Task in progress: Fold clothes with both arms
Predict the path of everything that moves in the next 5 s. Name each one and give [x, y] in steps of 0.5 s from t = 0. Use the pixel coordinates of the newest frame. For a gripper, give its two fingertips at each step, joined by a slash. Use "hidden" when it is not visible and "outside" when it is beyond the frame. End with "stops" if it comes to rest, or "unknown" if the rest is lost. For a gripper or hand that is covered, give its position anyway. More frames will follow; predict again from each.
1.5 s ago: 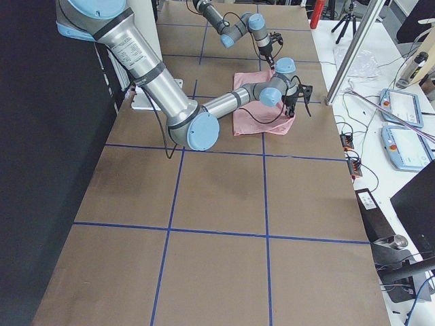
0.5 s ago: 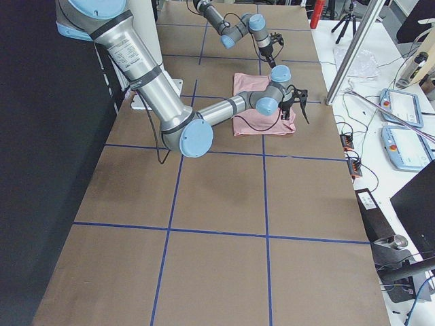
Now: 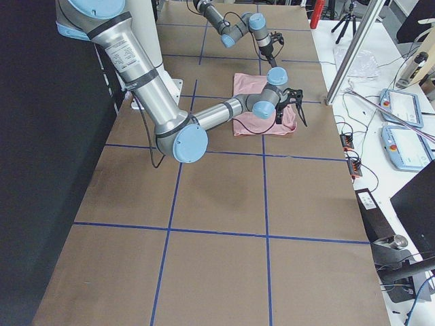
pink shirt: [263, 105] [263, 105] [263, 105] [263, 105] [263, 105] [263, 105] [259, 107] [244, 114] [223, 120] [213, 122] [213, 122]
robot's left gripper: [271, 64]/[275, 72] [270, 63]/[275, 70] [269, 63]/[274, 70] [268, 64]/[273, 70] [267, 63]/[272, 69] [266, 63]/[271, 70] [266, 64]/[270, 70] [266, 63]/[271, 69] [265, 63]/[269, 68] [241, 71]/[247, 76] [219, 83]/[225, 90]
robot's right gripper: [281, 109]/[279, 123] [261, 111]/[259, 125] [243, 116]/[240, 129] [239, 122]/[236, 135] [238, 125]/[236, 136] [238, 131]/[238, 132] [232, 135]/[232, 135] [202, 135]/[202, 135] [166, 124]/[166, 124] [179, 107]/[178, 117] [197, 95]/[194, 109]

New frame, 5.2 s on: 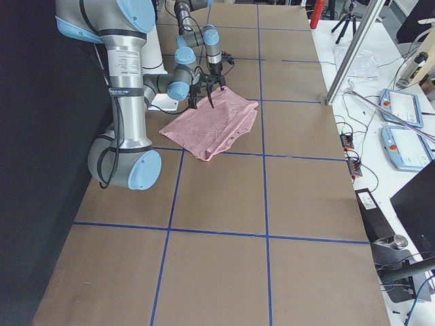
pink shirt: [213, 122] [213, 122] [213, 122] [213, 122] [220, 116] [231, 110] [242, 106] [252, 103] stops
robot's left gripper: [216, 84]/[222, 91] [217, 85]/[222, 91] [220, 86]/[224, 91] [222, 88]/[222, 88] [235, 81]/[235, 81] [264, 79]/[264, 79] [287, 81]/[287, 81] [289, 82]/[292, 84] [275, 76]/[281, 81] [247, 72]/[254, 78] [216, 76]/[224, 82]
robot's right gripper: [199, 94]/[196, 108] [200, 93]/[197, 108] [201, 94]/[197, 108] [201, 94]/[198, 109] [202, 94]/[199, 109] [203, 95]/[199, 109] [204, 94]/[200, 109] [204, 95]/[200, 110] [205, 96]/[201, 110] [208, 97]/[204, 112] [210, 98]/[206, 112]

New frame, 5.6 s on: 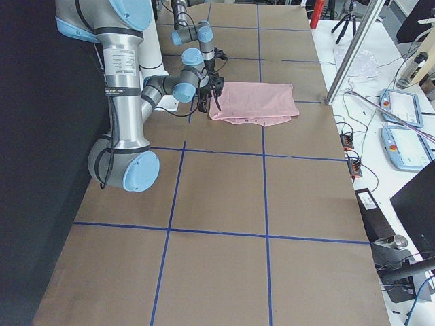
robot's right gripper: [210, 98]/[206, 112] [210, 97]/[206, 111] [211, 97]/[206, 112] [211, 98]/[206, 113] [215, 102]/[208, 115] [218, 106]/[210, 116] [219, 105]/[211, 115] [220, 107]/[211, 116] [219, 109]/[210, 118] [218, 112]/[211, 118] [215, 115]/[214, 115]

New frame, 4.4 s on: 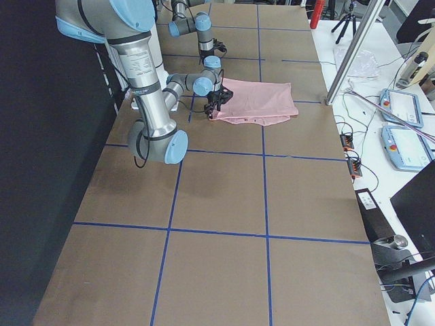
robot's right gripper: [219, 110]/[210, 118] [215, 114]/[214, 115] [215, 113]/[213, 115] [218, 109]/[210, 117] [218, 110]/[209, 118] [217, 110]/[209, 119] [216, 112]/[210, 118] [215, 114]/[211, 117] [214, 114]/[213, 114] [214, 108]/[214, 108] [210, 105]/[209, 105]

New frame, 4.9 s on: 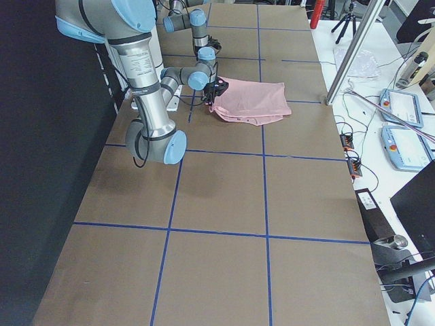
pink shirt: [248, 101] [236, 99] [234, 98] [238, 99] [242, 99] [245, 99] stops
robot's left gripper: [205, 77]/[205, 77] [188, 70]/[189, 70] [195, 71]/[195, 71] [210, 71]/[210, 71] [225, 73]/[225, 73] [256, 73]/[258, 73] [261, 66]/[270, 70] [270, 54]/[278, 58] [282, 23]/[286, 29] outside/[274, 6] outside
robot's right gripper: [211, 105]/[210, 106] [201, 101]/[200, 101] [202, 100]/[202, 101] [219, 96]/[218, 96] [234, 96]/[233, 97] [265, 96]/[263, 98] [284, 91]/[276, 102] [295, 94]/[289, 106] [305, 124]/[305, 138] [286, 166]/[292, 185] [261, 176]/[266, 198]

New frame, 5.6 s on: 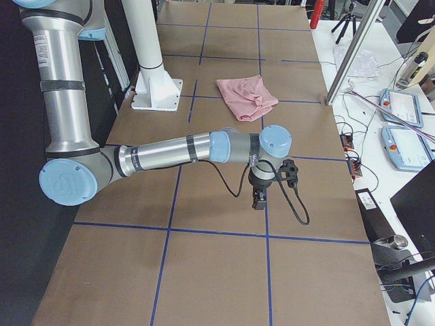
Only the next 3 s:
robot's right gripper: [252, 184]/[255, 206] [247, 191]/[249, 214] [244, 196]/[245, 220] [243, 201]/[244, 226] stops

